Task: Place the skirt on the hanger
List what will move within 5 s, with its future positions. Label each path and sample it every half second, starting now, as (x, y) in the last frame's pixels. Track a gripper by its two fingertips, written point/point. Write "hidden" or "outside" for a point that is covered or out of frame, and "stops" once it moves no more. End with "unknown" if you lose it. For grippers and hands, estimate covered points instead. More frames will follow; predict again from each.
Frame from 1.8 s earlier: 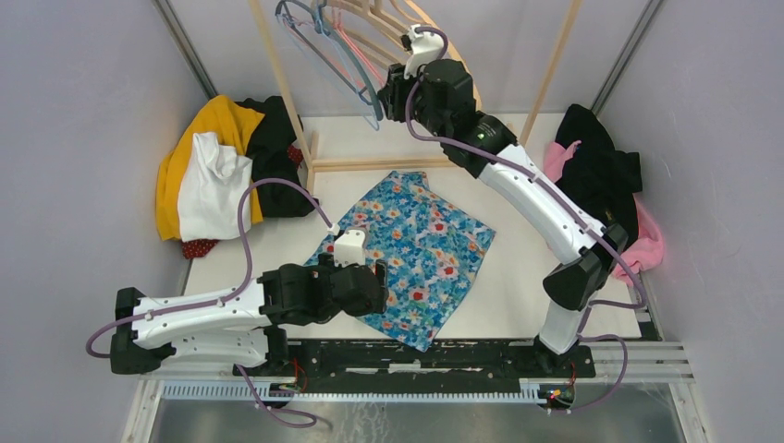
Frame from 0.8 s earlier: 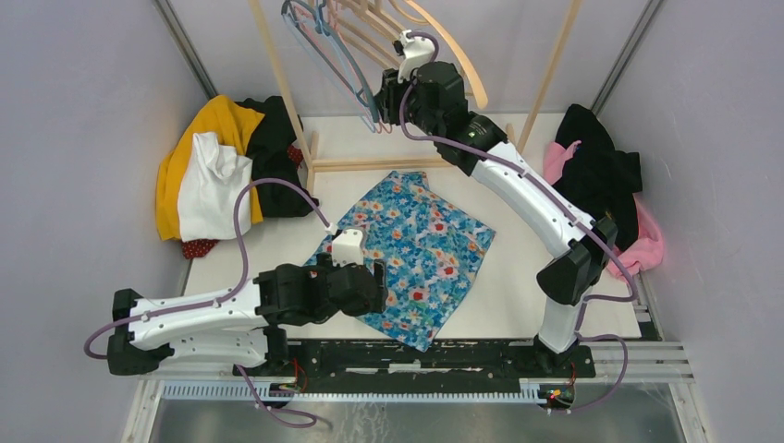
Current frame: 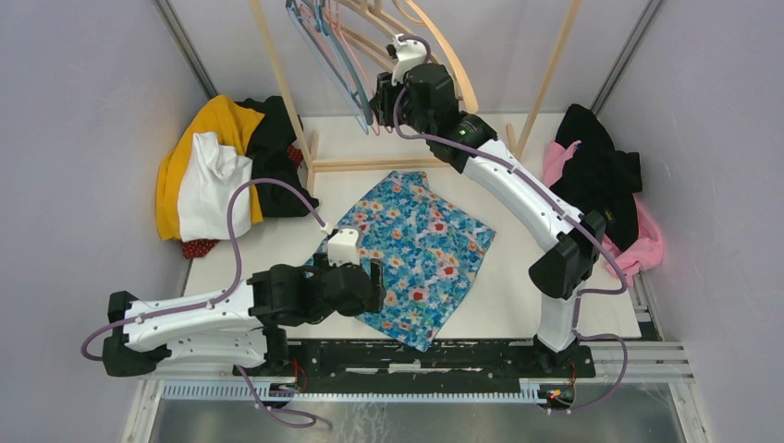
pink wire hanger: (360, 67) (357, 67) (356, 67) (356, 68) (370, 73) (383, 77) (395, 94) (401, 178) (396, 243) (384, 268) (373, 290)
robot's right gripper: (373, 101)/(384, 98) (377, 95)/(377, 95) (381, 97)/(381, 97) (375, 102)/(375, 102) (379, 102)/(379, 102) (383, 104)/(383, 104) (438, 159)/(438, 159) (454, 233)/(454, 233) (439, 290)/(439, 290) (416, 320)/(416, 320) (409, 326)/(409, 326)

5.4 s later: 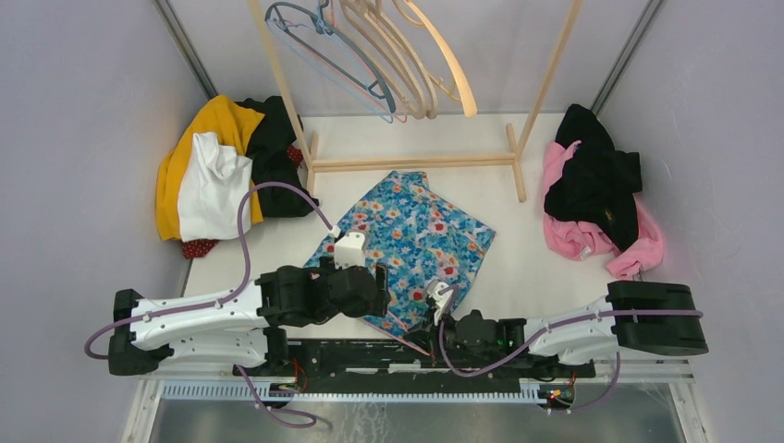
pink wire hanger: (372, 299) (372, 305) (366, 310) (365, 311) (379, 307) (392, 298) (394, 292) (395, 288) (392, 283) (392, 275) (391, 257)
robot's left gripper: (352, 291)/(388, 296) (353, 291)/(388, 296) (352, 291)/(388, 296) (350, 292)/(385, 297) (350, 292)/(386, 297) (355, 293)/(390, 298) (376, 301)/(392, 303) (379, 304)/(391, 305) (375, 304)/(386, 303) (359, 309)/(369, 307) (344, 316)/(355, 314)
robot's right gripper: (404, 333)/(404, 333) (405, 336)/(405, 336) (394, 348)/(394, 348) (399, 345)/(399, 345) (411, 343)/(411, 343) (431, 334)/(431, 334) (428, 330)/(428, 330) (428, 326)/(428, 326) (429, 322)/(429, 322) (427, 321)/(427, 321) (433, 303)/(433, 303)

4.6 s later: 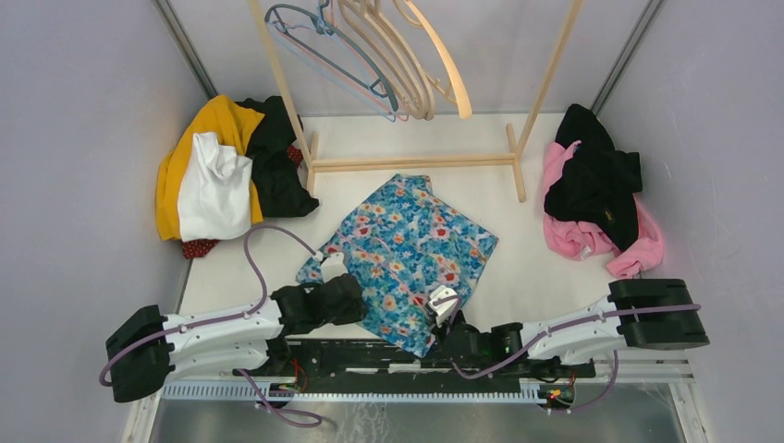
blue floral skirt: (403, 259) (398, 263) (398, 263) (398, 263) (398, 264) (390, 269) (383, 274) (379, 277) (378, 276) (385, 271) (394, 262)
pink wire hanger: (392, 272) (391, 252) (391, 252) (391, 252) (392, 251) (390, 247) (386, 248) (380, 251) (380, 254) (395, 247) (407, 234)
robot's left gripper: (356, 310)/(366, 309) (342, 317)/(353, 316) (343, 313)/(362, 310) (385, 321)/(403, 323) (393, 331)/(408, 332) (369, 338)/(384, 338) (354, 341)/(369, 340) (348, 342)/(366, 341) (346, 338)/(366, 337) (344, 328)/(365, 327) (341, 322)/(362, 320)
robot's right gripper: (428, 318)/(428, 318) (430, 301)/(430, 301) (433, 301)/(433, 301) (433, 300)/(433, 300) (435, 298)/(435, 298) (431, 297)/(431, 297) (431, 297)/(431, 297) (424, 302)/(424, 302) (425, 301)/(425, 301) (439, 293)/(439, 293) (450, 274)/(450, 274)

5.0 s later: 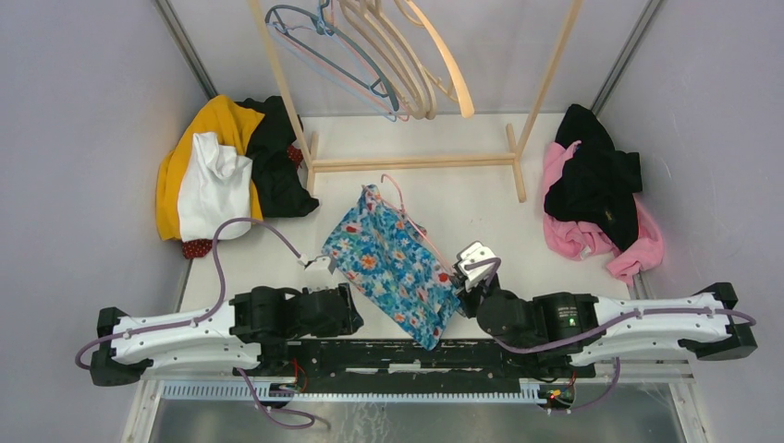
blue floral skirt: (394, 262) (438, 238) (472, 223) (492, 202) (513, 166) (502, 127) (499, 114) (491, 115) (510, 100) (520, 86) (509, 96)
pink wire hanger: (408, 233) (451, 206) (484, 185) (514, 161) (537, 123) (524, 85) (513, 70) (510, 65) (533, 51) (549, 36) (539, 46)
robot's left gripper: (341, 322)/(362, 320) (340, 319)/(361, 318) (358, 300)/(392, 301) (373, 286)/(406, 288) (380, 285)/(412, 287) (380, 288)/(412, 291) (377, 287)/(408, 290) (374, 292)/(406, 294) stops
robot's right gripper: (451, 274)/(451, 274) (484, 258)/(484, 258) (513, 238)/(513, 238) (541, 217)/(541, 217) (561, 189)/(561, 189) (546, 145)/(546, 145) (529, 110)/(529, 110) (526, 99)/(526, 99) (549, 86)/(549, 86) (567, 64)/(567, 64) (549, 90)/(549, 90)

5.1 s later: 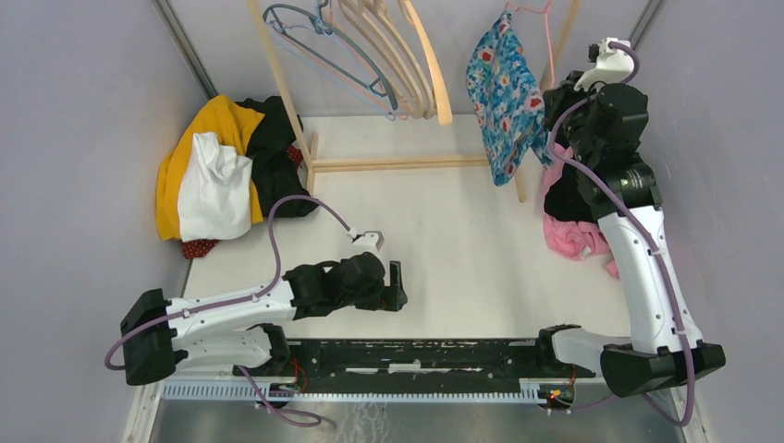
blue floral skirt: (507, 98) (519, 76) (515, 78) (515, 80) stops
white skirt: (214, 190) (214, 190) (214, 190) (214, 190) (214, 190) (217, 194) (228, 208) (245, 227) (331, 262) (387, 272) (414, 261)
robot's left gripper: (373, 295)/(405, 298) (366, 284)/(399, 286) (312, 220)/(347, 208) (225, 209)/(253, 184) (208, 193)/(230, 167) (219, 177)/(224, 172) (226, 169)/(226, 169) (249, 171)/(249, 171) (348, 224)/(348, 224) (416, 245)/(416, 245) (423, 225)/(423, 225)
robot's right gripper: (550, 92)/(550, 92) (539, 106)/(585, 110) (566, 154)/(611, 161) (526, 186)/(557, 186) (511, 197)/(539, 196) (505, 201)/(532, 200) (506, 207)/(532, 204) (511, 207)/(538, 204) (505, 212)/(531, 207) (477, 240)/(488, 236) (450, 249)/(463, 245)

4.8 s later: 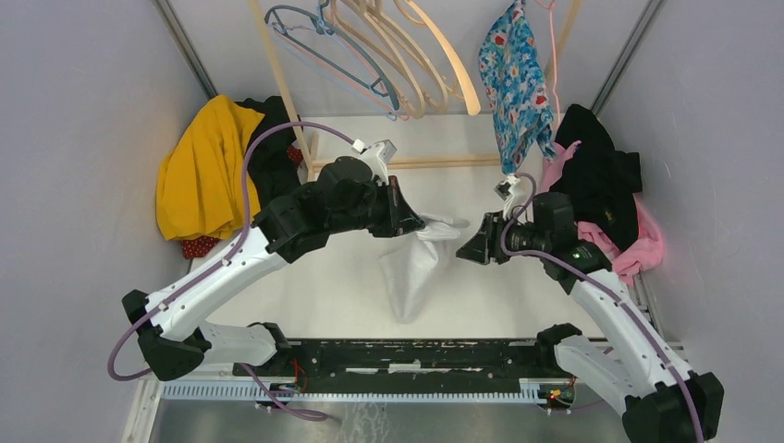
white skirt: (419, 261) (407, 262) (408, 270) (409, 268) (429, 258) (449, 249) (444, 245) (418, 247) (410, 247) stops
robot's left gripper: (424, 225)/(424, 225) (417, 226)/(417, 226) (416, 229)/(416, 229) (418, 231)/(418, 231) (417, 227)/(417, 227) (440, 224)/(440, 224) (417, 223)/(417, 223) (350, 227)/(358, 221) (334, 221)/(345, 214) (323, 227)/(348, 213) (322, 228)/(347, 214)
robot's right gripper: (457, 252)/(467, 249) (451, 232)/(466, 228) (431, 232)/(444, 225) (438, 224)/(454, 212) (445, 221)/(445, 221) (475, 209)/(475, 209) (490, 201)/(490, 201) (447, 198)/(457, 195) (451, 210)/(467, 205) (467, 186)/(483, 179) (435, 153)/(445, 147)

